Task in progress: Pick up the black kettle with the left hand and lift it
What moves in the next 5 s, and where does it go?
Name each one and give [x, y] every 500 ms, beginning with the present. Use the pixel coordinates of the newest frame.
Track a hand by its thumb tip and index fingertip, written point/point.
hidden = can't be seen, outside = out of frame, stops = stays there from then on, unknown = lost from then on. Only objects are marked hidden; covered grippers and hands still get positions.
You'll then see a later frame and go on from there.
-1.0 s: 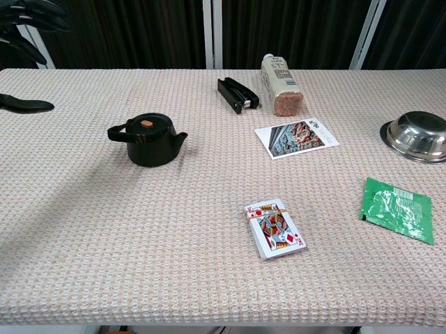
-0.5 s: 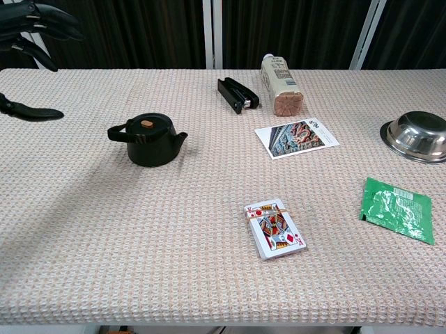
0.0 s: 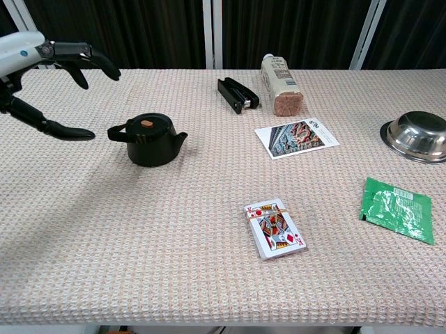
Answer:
black kettle: [149, 139] [149, 139] [149, 139] [149, 140] [149, 140] [148, 141] [147, 142] [146, 143] [144, 144] [133, 150] [127, 162]
left robot hand: [94, 136]/[117, 79] [130, 148]/[140, 109] [144, 159]/[144, 135] [146, 168]/[141, 140] [145, 171]/[137, 144] [144, 177]/[133, 147] [139, 176]/[128, 145] [132, 177]/[119, 152] [128, 182]/[108, 157] [126, 176]/[92, 146] [137, 161]/[100, 130]

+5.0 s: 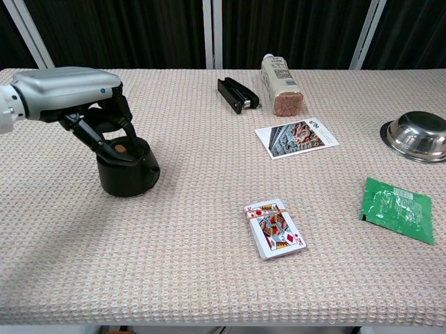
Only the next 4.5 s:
black kettle: [127, 162] [120, 157] [125, 152] [127, 146] [126, 143] [128, 139] [125, 137] [125, 129] [125, 113] [123, 101]
left robot hand: [137, 161]/[100, 130] [141, 150]/[100, 117] [160, 115]/[109, 109] [164, 119]/[114, 105] [164, 131]/[117, 102] [166, 117]/[116, 99] [161, 109]/[114, 97] [155, 101]/[111, 92] [151, 91]/[108, 81] [150, 81]/[106, 70]

